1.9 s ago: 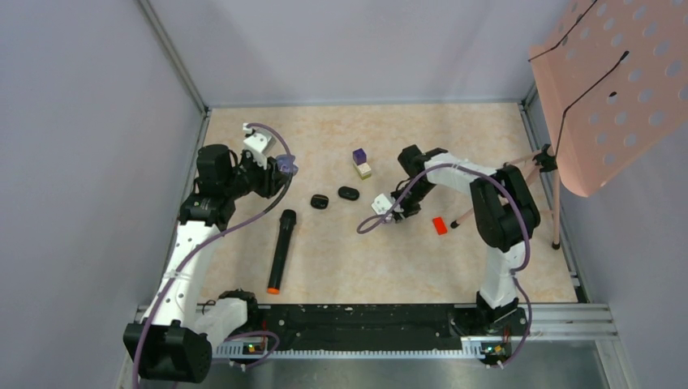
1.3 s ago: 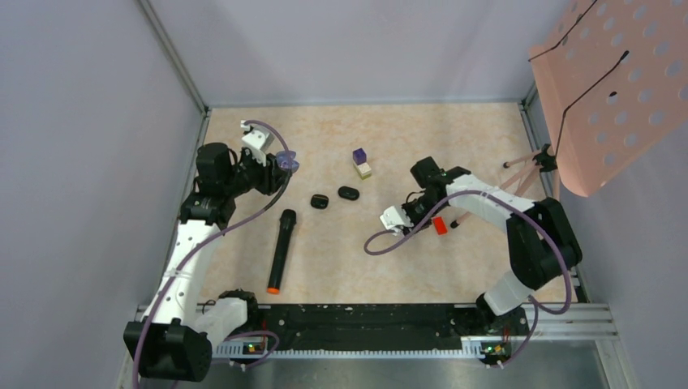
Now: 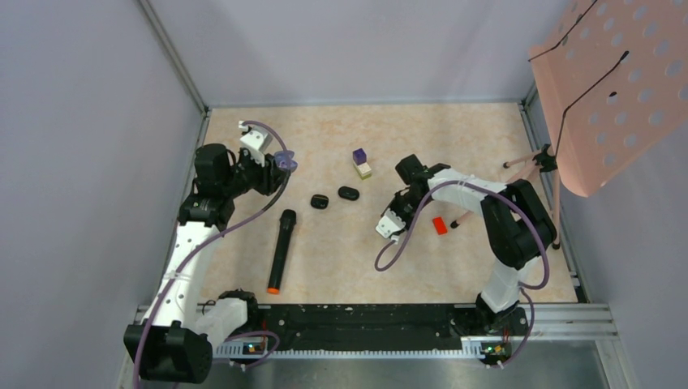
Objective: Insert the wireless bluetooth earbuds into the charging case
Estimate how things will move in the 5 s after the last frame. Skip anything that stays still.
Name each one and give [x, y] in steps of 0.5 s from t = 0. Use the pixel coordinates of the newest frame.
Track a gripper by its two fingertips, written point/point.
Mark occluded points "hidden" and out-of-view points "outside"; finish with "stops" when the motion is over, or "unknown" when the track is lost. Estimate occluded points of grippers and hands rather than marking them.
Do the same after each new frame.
robot's right gripper: [390, 222]/[385, 218] [385, 216]/[381, 212] [379, 205]/[376, 202] [371, 198]/[369, 195] [372, 202]/[368, 198] [370, 204]/[366, 198] [374, 208]/[370, 201] [364, 224]/[361, 220] [358, 184]/[357, 181] [362, 198]/[361, 195] [362, 199]/[362, 197]

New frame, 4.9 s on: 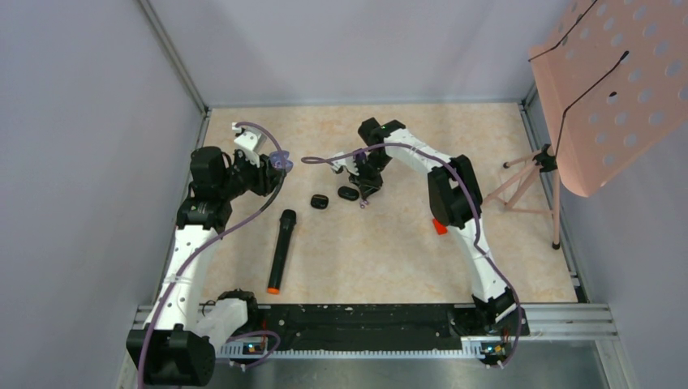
purple charging case: [281, 161] [281, 161] [281, 161] [281, 161] [281, 161] [281, 161] [281, 163] [277, 162] [272, 162] [267, 161] [267, 161]
small purple earbud: [363, 203] [364, 206] [364, 206] [368, 222] [368, 222] [367, 222] hidden [354, 224] stops
robot's left gripper: [277, 168]/[285, 172] [277, 168]/[285, 172] [277, 169]/[285, 173] [277, 168]/[285, 172] [277, 169]/[285, 173] [277, 169]/[285, 173] [278, 170]/[285, 174] [274, 169]/[282, 173] [268, 170]/[276, 173] stops
robot's right gripper: [362, 199]/[362, 196] [363, 201]/[363, 198] [360, 196]/[360, 194] [362, 209]/[362, 207] [370, 213]/[369, 211] [374, 225]/[372, 223] [359, 230]/[358, 227] [355, 217]/[354, 215] [348, 213]/[348, 210] [352, 219]/[351, 216] [354, 223]/[353, 220]

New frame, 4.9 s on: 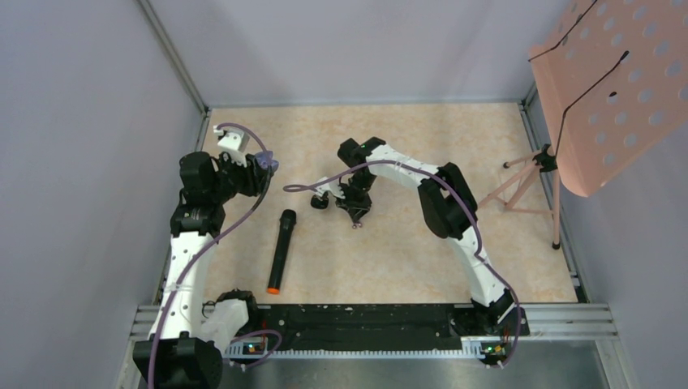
purple charging case: [267, 161] [267, 161] [268, 162] [290, 160] [322, 154] [325, 147] [325, 145] [324, 144] [326, 147] [331, 157] [337, 165]
small purple earbud: [357, 225] [360, 228] [363, 226] hidden [344, 136] hidden hidden hidden hidden hidden hidden
robot's left gripper: [263, 169]/[271, 172] [263, 169]/[271, 172] [264, 170]/[273, 172] [288, 166]/[294, 169] [321, 160]/[325, 166] [325, 152]/[329, 158] [326, 153]/[330, 158] [325, 152]/[329, 158] [323, 151]/[327, 156] [325, 160]/[328, 167] [334, 166]/[337, 174]
robot's right gripper: [354, 223]/[353, 220] [360, 226]/[359, 224] [362, 223]/[362, 222] [352, 162]/[352, 161] [348, 131]/[348, 130] [334, 137]/[335, 136] [332, 139]/[333, 139] [333, 140]/[334, 139] [332, 147]/[333, 144] [348, 148]/[357, 110] [339, 185]/[339, 157]

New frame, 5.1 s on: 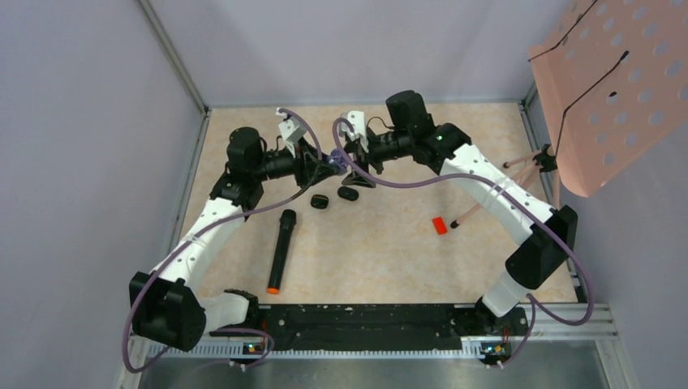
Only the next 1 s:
purple charging case: [338, 161] [339, 189] [340, 217]
robot's left gripper: [335, 161]/[339, 168] [336, 170]/[340, 175] [338, 226]/[342, 228]
robot's right gripper: [341, 183]/[341, 155] [365, 179]/[377, 148] [390, 202]/[410, 180]

